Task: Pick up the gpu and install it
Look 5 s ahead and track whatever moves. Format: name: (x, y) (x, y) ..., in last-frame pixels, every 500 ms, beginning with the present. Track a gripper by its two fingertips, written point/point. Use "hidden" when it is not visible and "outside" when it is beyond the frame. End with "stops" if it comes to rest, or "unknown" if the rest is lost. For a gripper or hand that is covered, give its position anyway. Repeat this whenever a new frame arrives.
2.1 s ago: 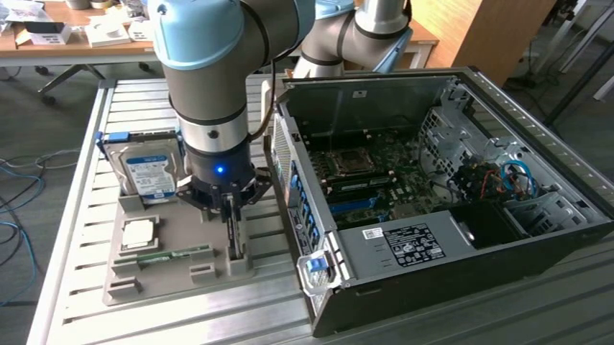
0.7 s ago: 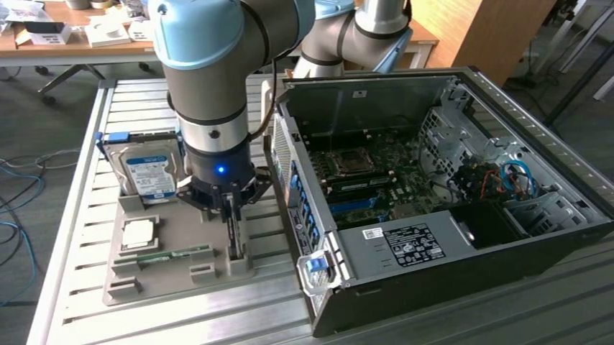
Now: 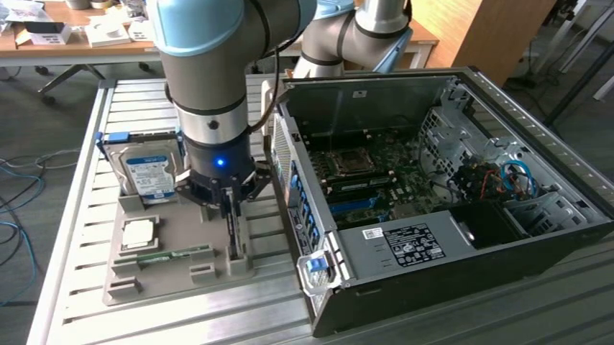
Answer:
graphics card: (231, 218) (230, 211) (229, 202) (228, 191) (227, 181) (226, 170) (225, 160) (224, 150) (223, 141) (223, 131) (222, 122)
gripper: (238, 212)/(227, 214) (237, 206)/(226, 208) (236, 198)/(225, 199) (235, 188)/(223, 190) (234, 177)/(222, 179) (233, 167)/(220, 169) (232, 157)/(219, 159) (231, 148)/(218, 149) (230, 140)/(216, 141) (230, 130)/(215, 132) (229, 121)/(215, 122)

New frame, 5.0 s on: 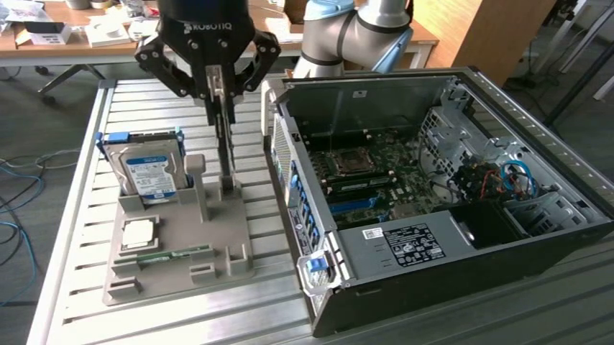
graphics card: (222, 122) (227, 119) (233, 116) (238, 114) (261, 111) (279, 110) (296, 108) (312, 107) (324, 107) (336, 107) (345, 106)
gripper: (229, 121)/(215, 122) (229, 113)/(214, 114) (229, 112)/(214, 113) (235, 111)/(220, 113) (265, 109)/(251, 110) (283, 107)/(269, 108) (296, 106)/(283, 107) (311, 105)/(298, 106) (324, 103)/(311, 105) (336, 102)/(323, 104) (347, 101)/(335, 102)

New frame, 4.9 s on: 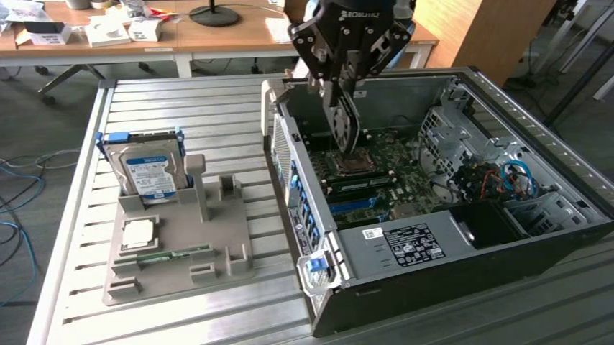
graphics card: (342, 106) (356, 105) (366, 103) (377, 103) (389, 101) (405, 100) (413, 99) (413, 101) stops
gripper: (345, 102)/(333, 103) (357, 100)/(345, 101) (368, 99)/(356, 100) (378, 98)/(366, 99) (393, 97)/(382, 98) (407, 96)/(396, 96) (418, 94)/(407, 95) (418, 96)/(407, 97) (416, 101)/(405, 102) (415, 103)/(405, 103) (422, 102)/(411, 103)

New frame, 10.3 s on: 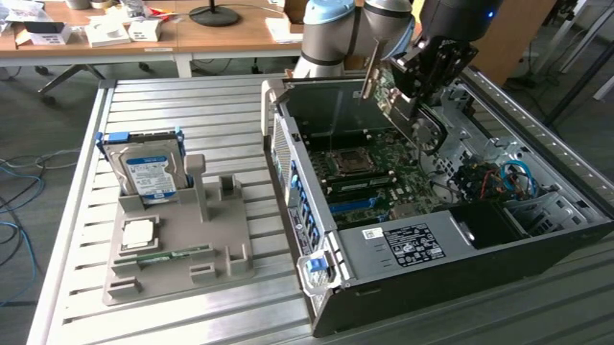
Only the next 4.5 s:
graphics card: (409, 112) (407, 112) (405, 112) (403, 112) (401, 112) (399, 113) (397, 114) stops

